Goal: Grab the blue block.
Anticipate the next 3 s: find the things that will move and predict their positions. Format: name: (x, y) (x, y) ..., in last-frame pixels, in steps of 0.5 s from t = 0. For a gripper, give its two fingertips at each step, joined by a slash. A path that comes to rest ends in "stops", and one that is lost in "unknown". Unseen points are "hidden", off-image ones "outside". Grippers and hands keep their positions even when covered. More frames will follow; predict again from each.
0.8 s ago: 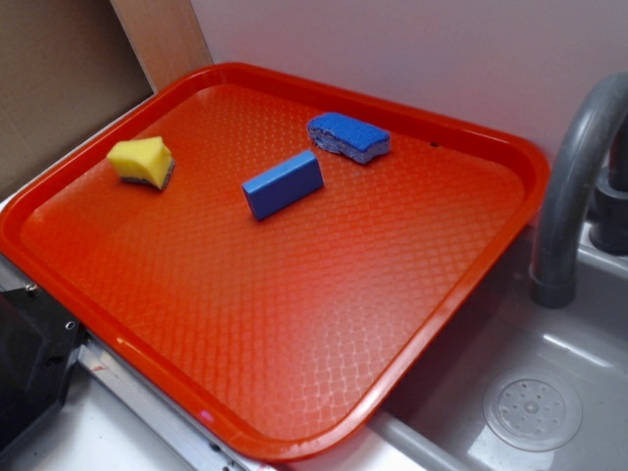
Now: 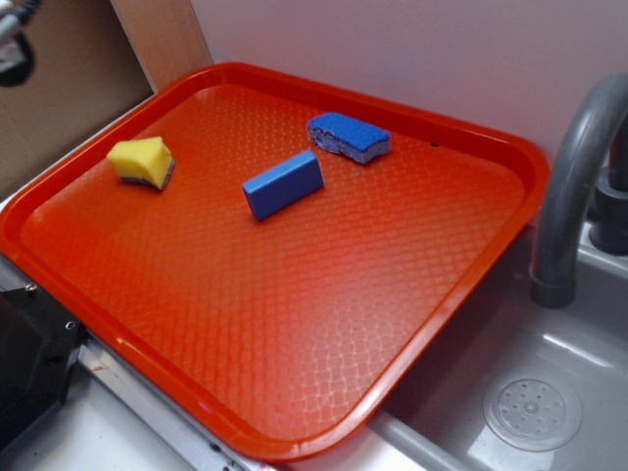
robot's right gripper: outside/(28, 57) (80, 42)/(127, 69) (182, 76)/(228, 106) (248, 120)/(291, 155) (272, 159)/(310, 198) (272, 176)/(307, 212) (285, 184)/(304, 205)

